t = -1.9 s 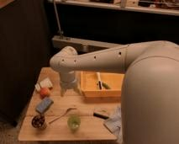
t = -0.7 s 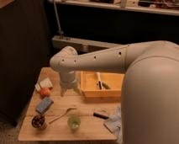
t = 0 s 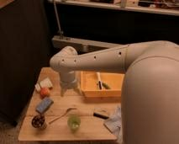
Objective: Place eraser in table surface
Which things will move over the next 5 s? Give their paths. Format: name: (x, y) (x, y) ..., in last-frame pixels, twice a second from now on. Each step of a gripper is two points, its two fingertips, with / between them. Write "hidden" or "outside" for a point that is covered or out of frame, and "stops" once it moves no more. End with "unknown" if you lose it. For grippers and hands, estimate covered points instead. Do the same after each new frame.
robot's right gripper: (62, 94)/(80, 92) (62, 94)/(80, 92) (71, 91)/(88, 89) (87, 86)/(103, 81) (92, 87)/(106, 80) (93, 97)/(105, 86) (93, 97)/(105, 86) (92, 101)/(103, 91) (90, 107)/(101, 97) (90, 112)/(100, 101) (92, 113)/(102, 102)

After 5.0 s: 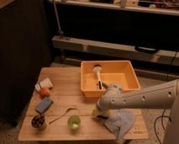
wooden eraser with black felt: (101, 114) (101, 115) (101, 108) (101, 99) (103, 88) (103, 78) (93, 69) (82, 62) stops
robot's right gripper: (92, 113)/(102, 102) (94, 111)/(100, 105) (97, 103)/(97, 103) (99, 90)/(100, 89) (103, 78)/(104, 78) (103, 69)/(104, 69) (93, 61)/(94, 61) (80, 54)/(81, 54) stops

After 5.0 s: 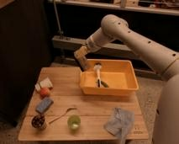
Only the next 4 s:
wooden eraser with black felt: (82, 61) (82, 61) (68, 66) (51, 78) (60, 82) (64, 85) (63, 91) (64, 96) (62, 94)
robot's right gripper: (80, 53)/(80, 53) (79, 53)/(80, 52) (64, 57)/(64, 56) (48, 69)/(48, 68) (57, 74)/(58, 73) (61, 78)/(62, 77) (57, 86)/(65, 80) (54, 92)/(67, 83) (53, 92)/(67, 82)

